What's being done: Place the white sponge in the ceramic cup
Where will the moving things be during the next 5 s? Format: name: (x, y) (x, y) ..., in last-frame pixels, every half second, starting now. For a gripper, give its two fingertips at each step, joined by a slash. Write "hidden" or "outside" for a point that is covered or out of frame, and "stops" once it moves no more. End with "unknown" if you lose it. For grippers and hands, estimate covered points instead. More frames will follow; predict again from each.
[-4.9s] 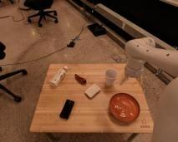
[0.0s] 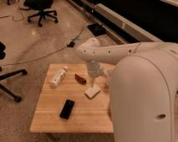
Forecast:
robot's right gripper: (107, 80)/(91, 87) (104, 81)/(89, 88) (102, 81)/(87, 89) (103, 81)/(88, 90) (103, 82)/(88, 90) (102, 82)/(88, 90) (101, 85)/(87, 92) (100, 85)/(86, 92) (99, 86)/(85, 92) (98, 85)/(85, 89) (98, 85)/(85, 89)

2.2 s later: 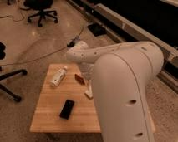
white sponge: (93, 91) (93, 91) (93, 91) (93, 91) (93, 91) (92, 91) (93, 91) (94, 89) (95, 88) (96, 87) (97, 86)
robot's right gripper: (102, 81)/(88, 90) (102, 82)/(88, 90) (100, 85)/(86, 93) (100, 85)/(86, 91) (98, 86)/(85, 91) (98, 85)/(85, 89) (98, 86)/(87, 89) (94, 88)/(92, 89) (95, 87)/(91, 89) (95, 84)/(93, 84) (96, 81)/(95, 81)

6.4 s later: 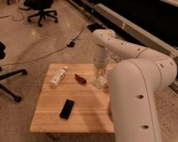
white sponge: (100, 82) (103, 82) (106, 82) (107, 82) (107, 82) (106, 77) (107, 75) (107, 73) (109, 72) (114, 69) (115, 70)
robot's right gripper: (99, 78)/(97, 78) (104, 78)/(102, 78) (105, 78)/(104, 79) (106, 78)/(104, 78) (106, 78)/(105, 78) (105, 74)/(104, 74) (105, 70)/(103, 70) (106, 68)/(104, 69) (109, 67)/(107, 67) (114, 65)/(113, 65) (119, 65)/(109, 66)

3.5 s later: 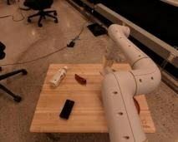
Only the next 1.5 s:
white sponge: (107, 73) (109, 72) (114, 69) (115, 70)
robot's right gripper: (106, 68)/(104, 69) (109, 67)/(107, 67) (114, 65)/(113, 65) (119, 65)/(109, 66)

